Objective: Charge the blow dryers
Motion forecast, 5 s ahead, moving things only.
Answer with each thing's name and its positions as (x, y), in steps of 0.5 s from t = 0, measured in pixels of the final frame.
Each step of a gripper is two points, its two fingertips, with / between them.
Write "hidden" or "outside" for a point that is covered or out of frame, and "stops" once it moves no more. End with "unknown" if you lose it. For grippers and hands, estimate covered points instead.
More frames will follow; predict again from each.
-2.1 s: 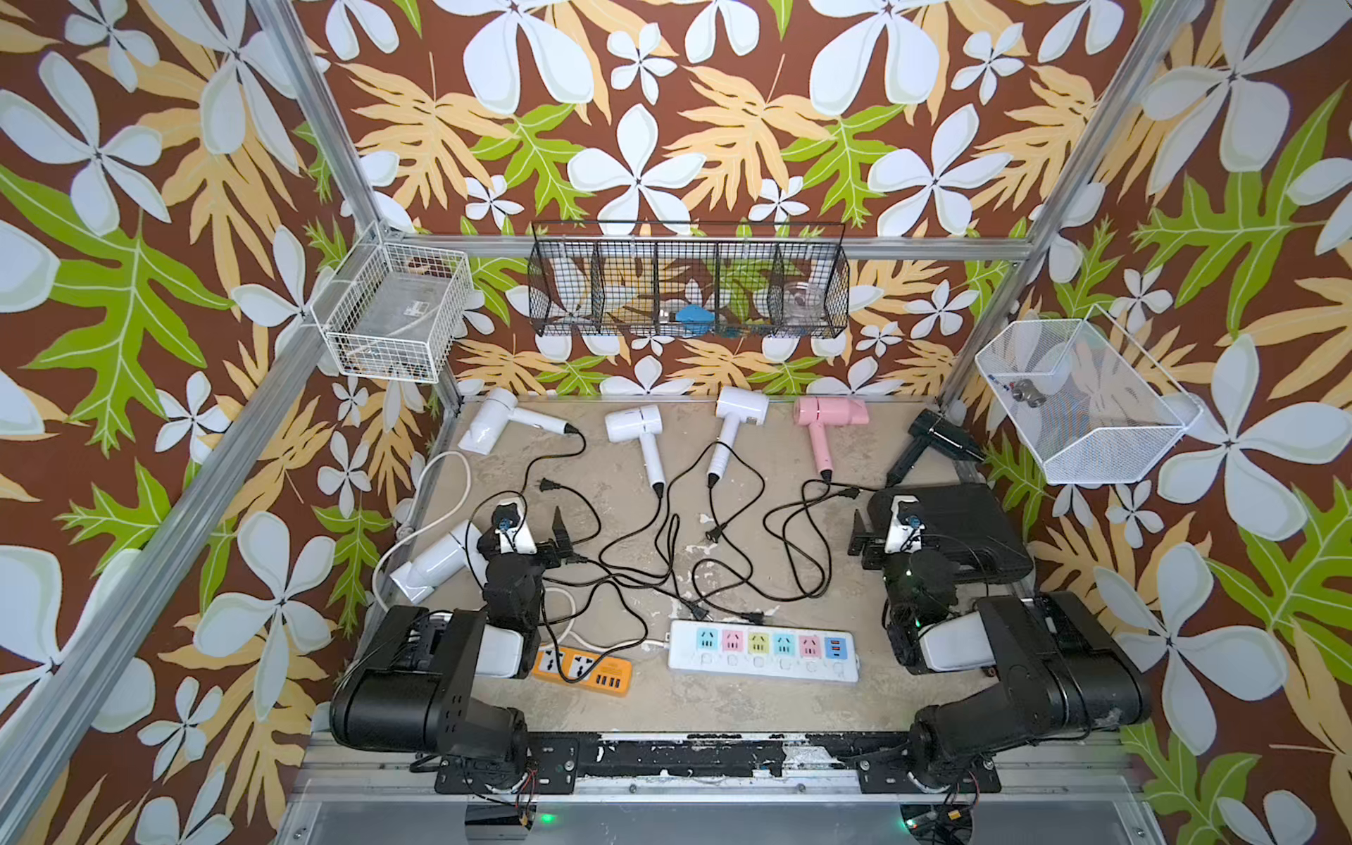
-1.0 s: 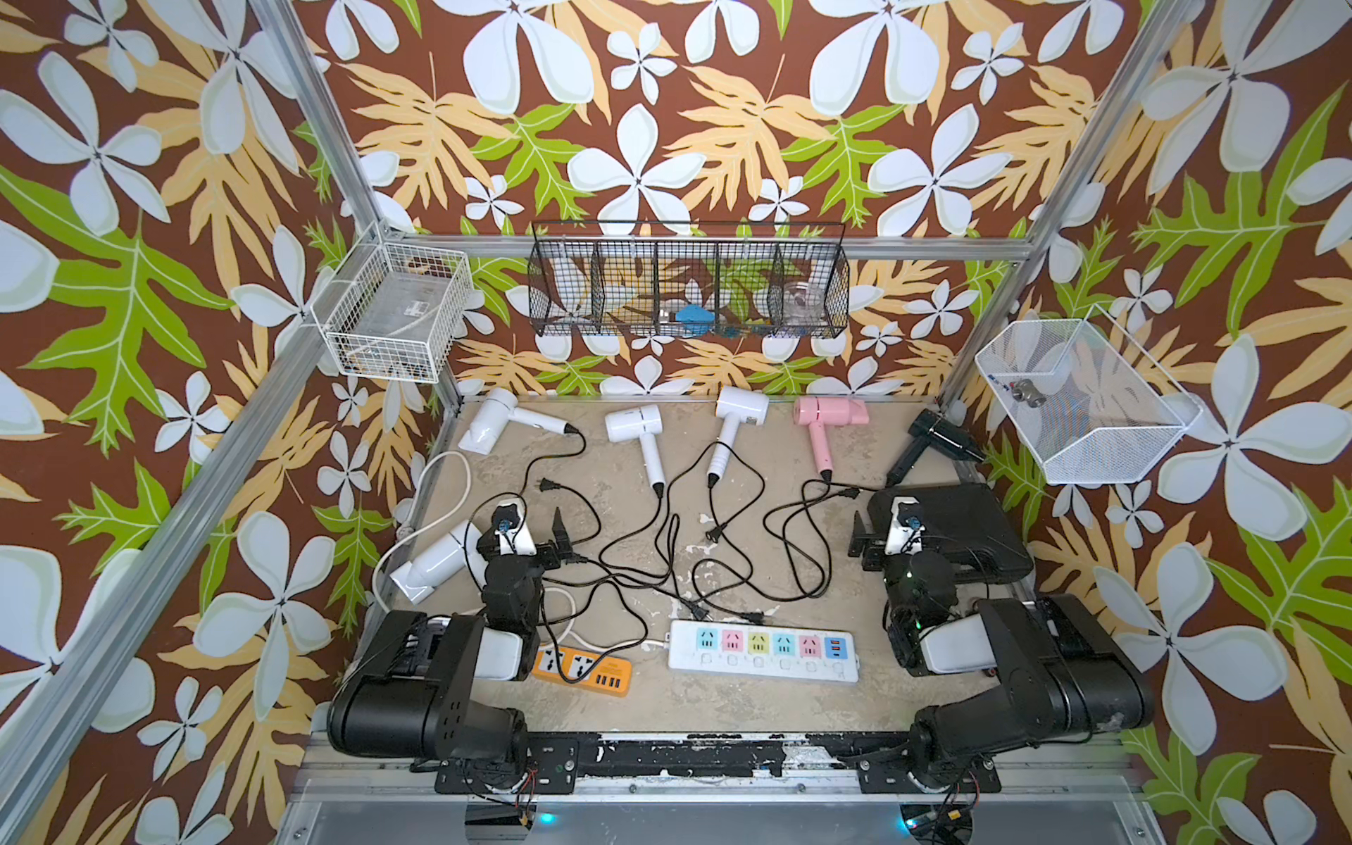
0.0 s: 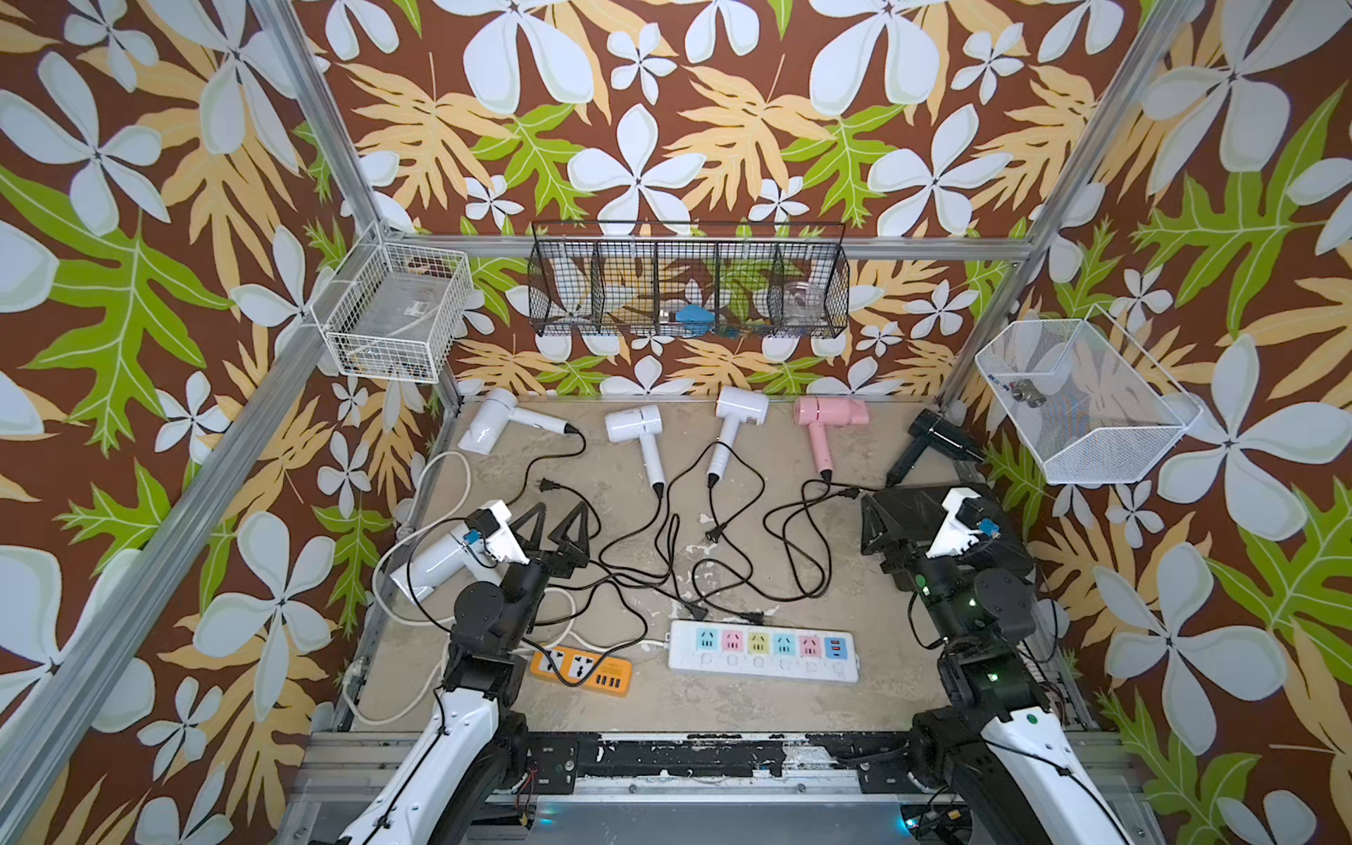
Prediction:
white power strip: (763, 651) (763, 651) (763, 651) (763, 651) (763, 651) (756, 625) (756, 621) (756, 621) (732, 624) (708, 627) (708, 627)
robot's left gripper: (545, 505)/(585, 505) (600, 513)/(632, 520) (618, 538)/(637, 530) (640, 520)/(674, 531) (633, 525)/(671, 536) (633, 526)/(671, 538) (634, 525)/(673, 539) (673, 537)/(712, 559) stops
robot's right gripper: (865, 496)/(914, 494) (829, 532)/(868, 543) (757, 598)/(796, 583) (752, 700)/(782, 678) (747, 721)/(773, 707) (675, 667)/(700, 657) (698, 608)/(738, 594) (798, 590)/(849, 592) (775, 624)/(820, 623) (786, 556)/(837, 559) (823, 475)/(866, 483)

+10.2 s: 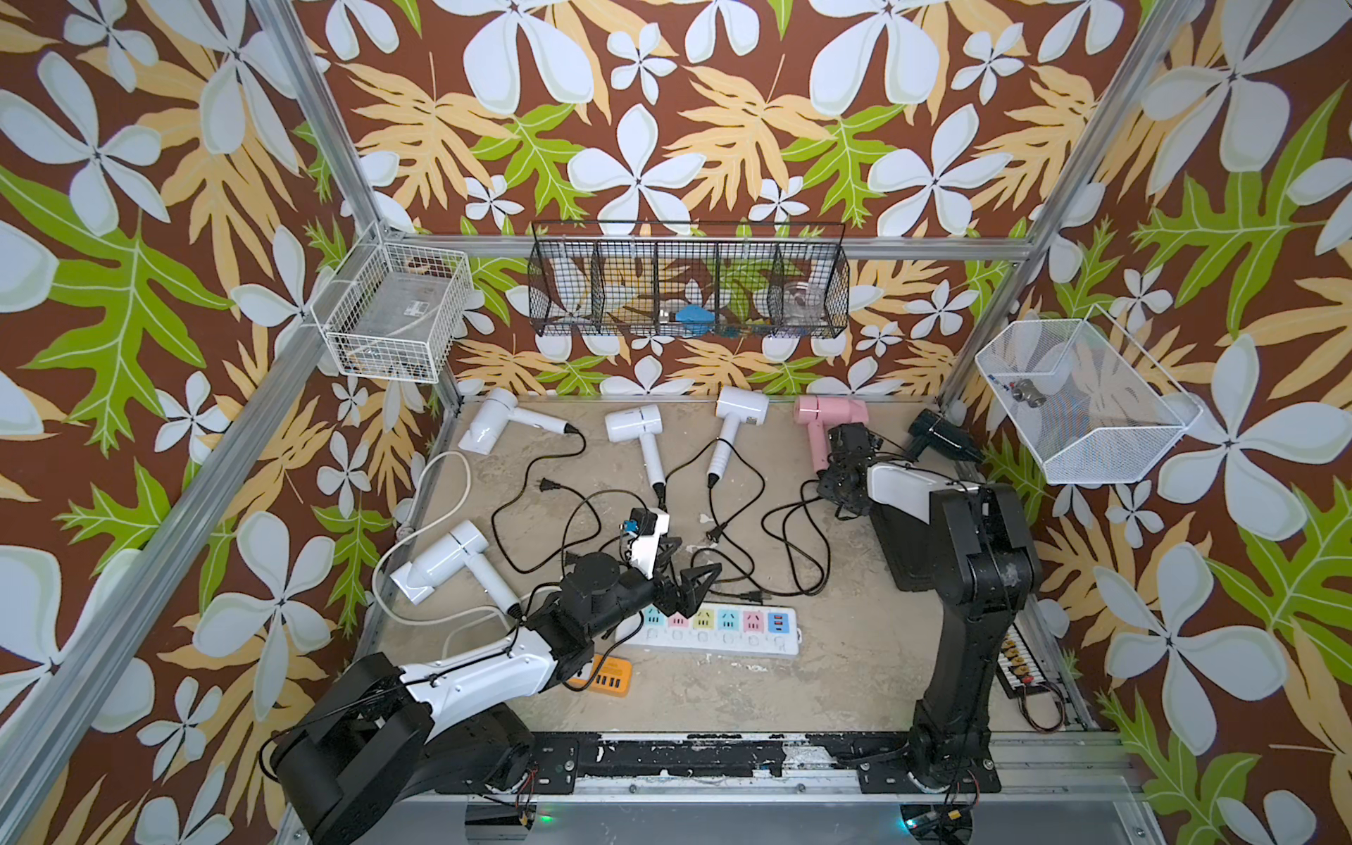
black plug of the dark blow dryer: hidden hidden hidden hidden (831, 464) (761, 495) (726, 530) (714, 538) stops
robot's left gripper: (682, 542)/(720, 568) (683, 542)/(721, 568) (683, 541)/(721, 567) (683, 541)/(721, 568) (680, 540)/(718, 566) (672, 535)/(711, 559) (681, 530)/(710, 529) (694, 545)/(709, 534) (699, 540)/(708, 533) (703, 541)/(707, 538) (702, 548)/(703, 548)
robot's right gripper: (832, 491)/(851, 501) (822, 492)/(841, 501) (844, 524)/(846, 524) (851, 508)/(851, 508) (835, 474)/(836, 474) (763, 519)/(764, 518) (745, 546)/(745, 546) (739, 552)/(739, 551) stops

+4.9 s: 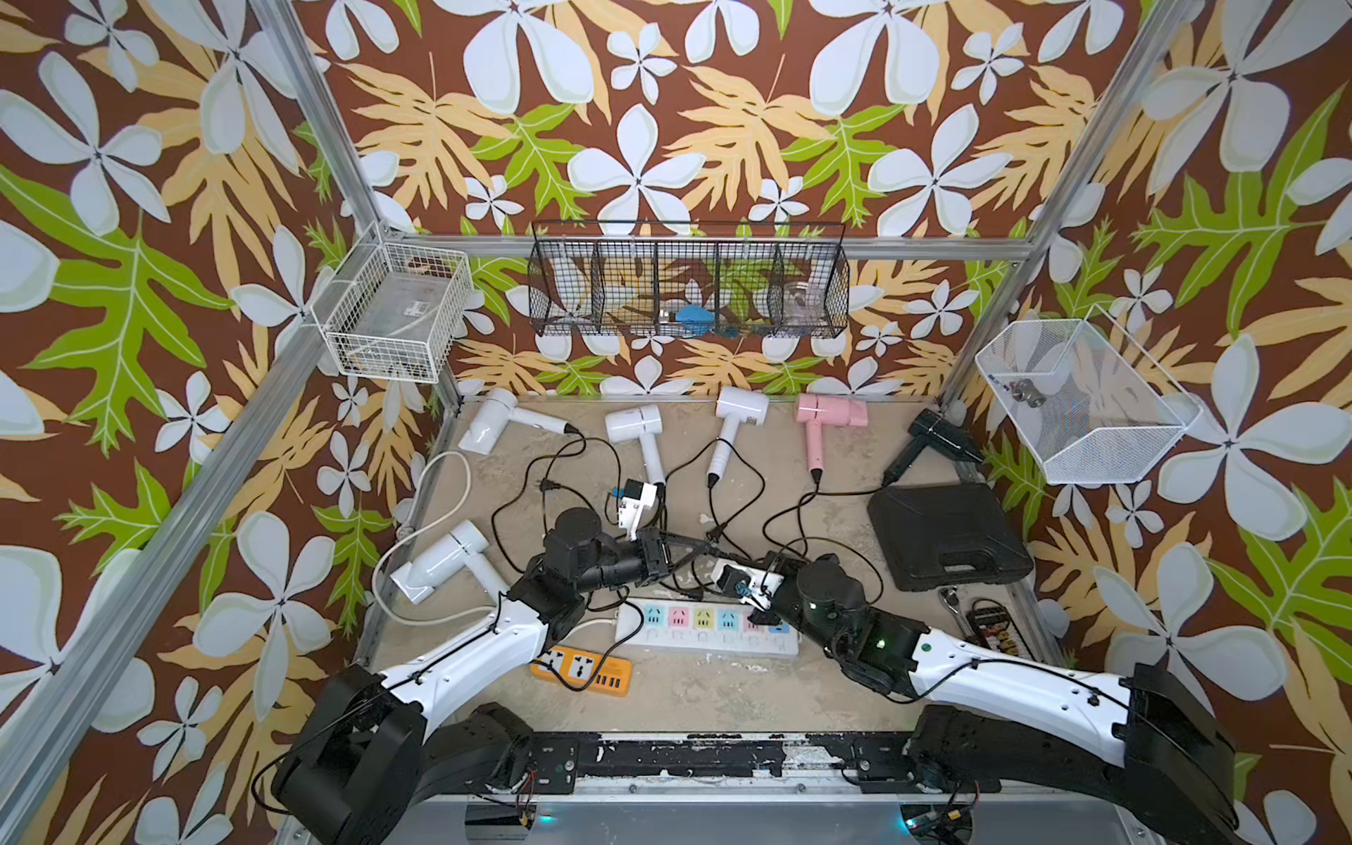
black plug of the dark blow dryer: (708, 545) (716, 541) (727, 536) (737, 530) (743, 533) (747, 535) (752, 536) (792, 514) (844, 507) (825, 566) (801, 613)
robot's left gripper: (702, 548)/(704, 546) (703, 542)/(703, 541) (714, 522)/(714, 521) (724, 531)/(724, 530) (729, 535)/(728, 534) (734, 541)/(733, 540) (738, 546)/(738, 545) (736, 555)/(737, 538) (681, 520)/(712, 512) (634, 545)/(679, 546) (627, 538)/(673, 540)
robot's right gripper: (730, 558)/(730, 558) (731, 549)/(749, 525) (747, 539)/(786, 520) (755, 563)/(765, 560) (756, 540)/(751, 542) (750, 535)/(749, 540) (748, 534)/(748, 536) (775, 519)/(776, 520) (871, 467)/(876, 468) (817, 572)/(821, 571) (793, 611)/(798, 610)

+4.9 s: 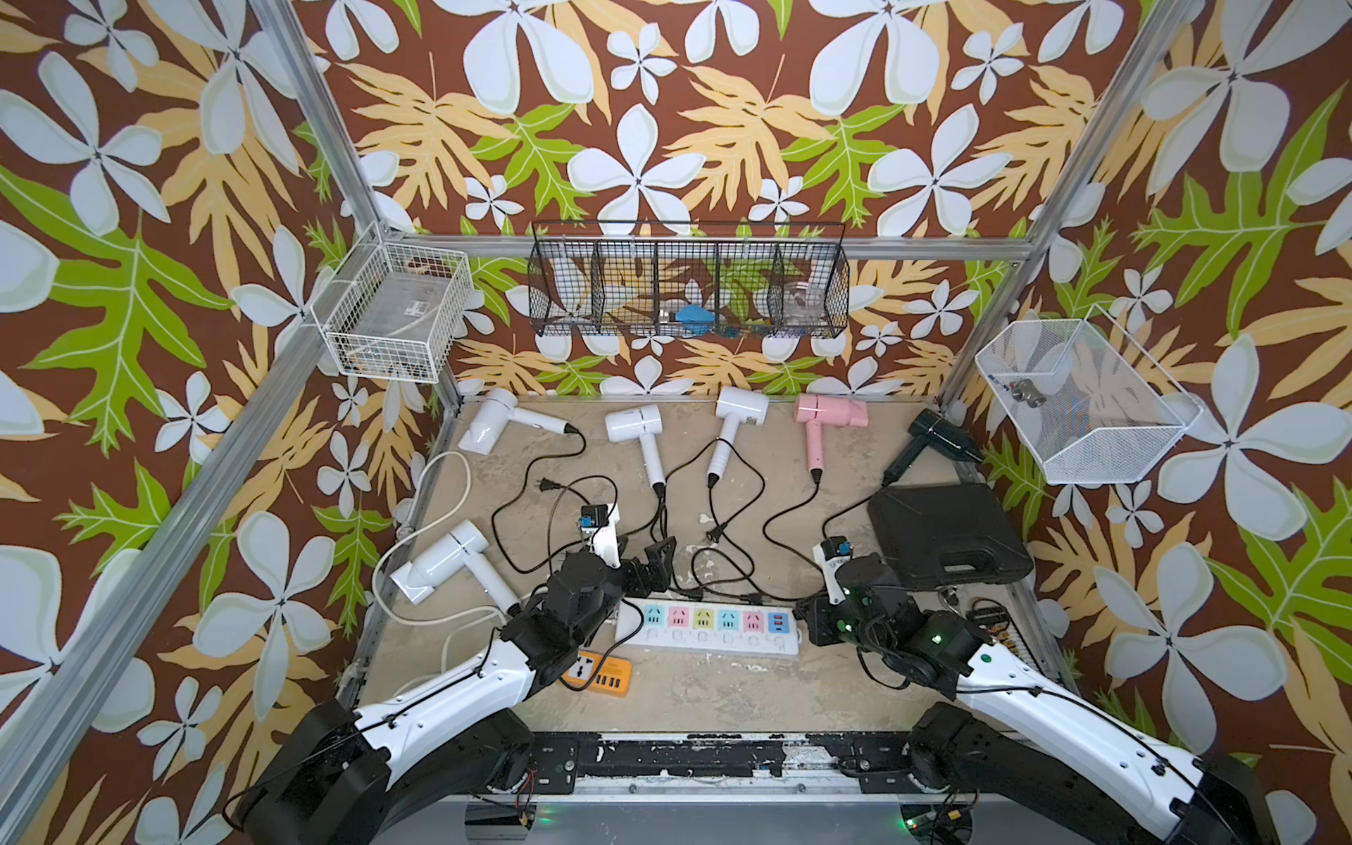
robot's right gripper: (798, 607)/(802, 606) (766, 615)/(771, 615) (756, 618)/(762, 618) (753, 617)/(758, 617) (755, 612)/(760, 612) (751, 615)/(756, 614) (752, 619)/(757, 618) stops

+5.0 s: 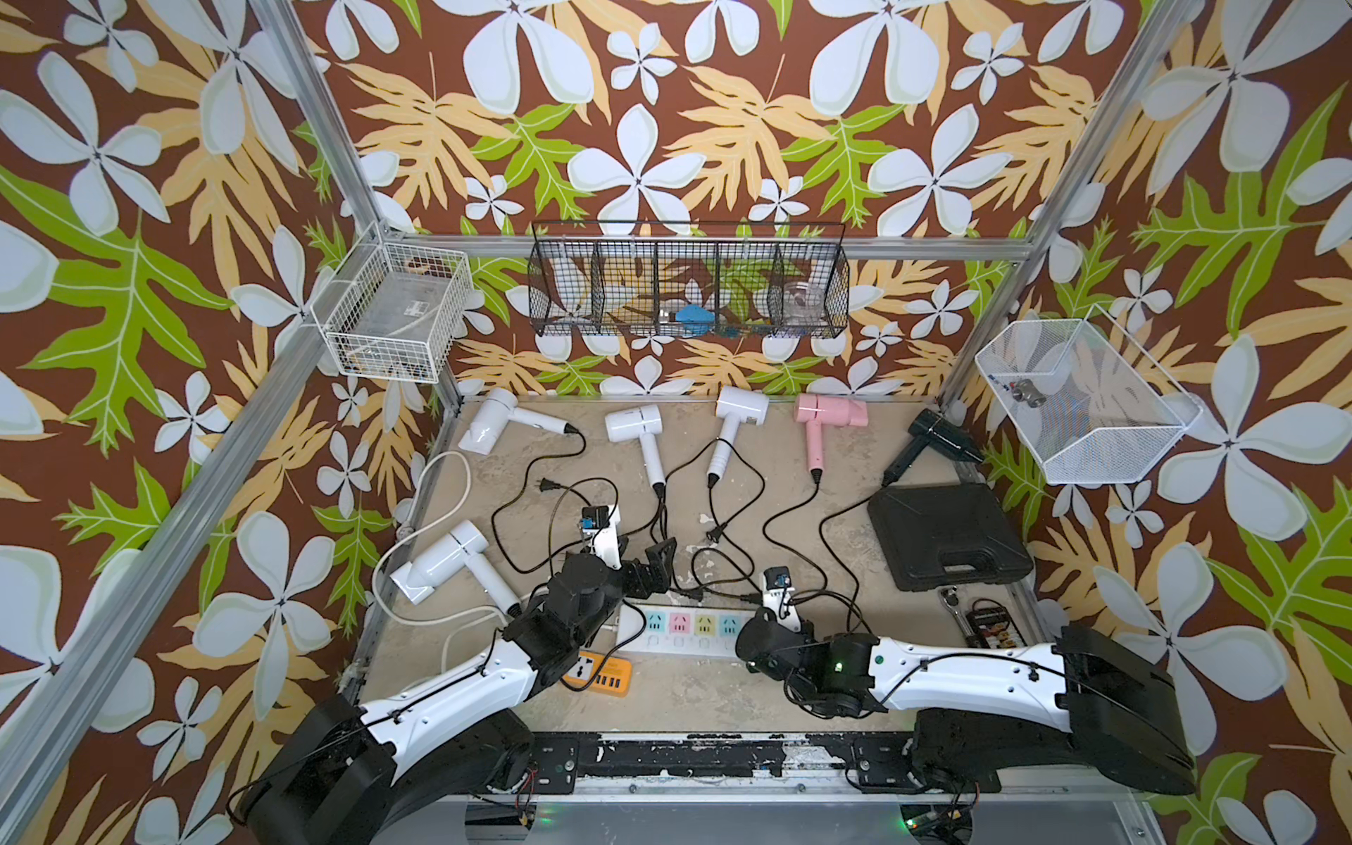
white power strip: (708, 634) (710, 636) (713, 638) (729, 641) stops
robot's left gripper: (628, 539)/(674, 541) (628, 539)/(674, 541) (628, 539)/(674, 542) (631, 541)/(677, 544) (642, 541)/(684, 554) (641, 542)/(682, 560) (662, 540)/(704, 557) stops
robot's right gripper: (755, 626)/(761, 625) (756, 632)/(762, 631) (758, 631)/(764, 630) (775, 631)/(782, 630) (756, 619)/(803, 608) (760, 588)/(811, 577) (779, 549)/(831, 547) (787, 550)/(829, 558) (793, 568)/(822, 576) (799, 586)/(825, 594) (806, 584)/(816, 587)

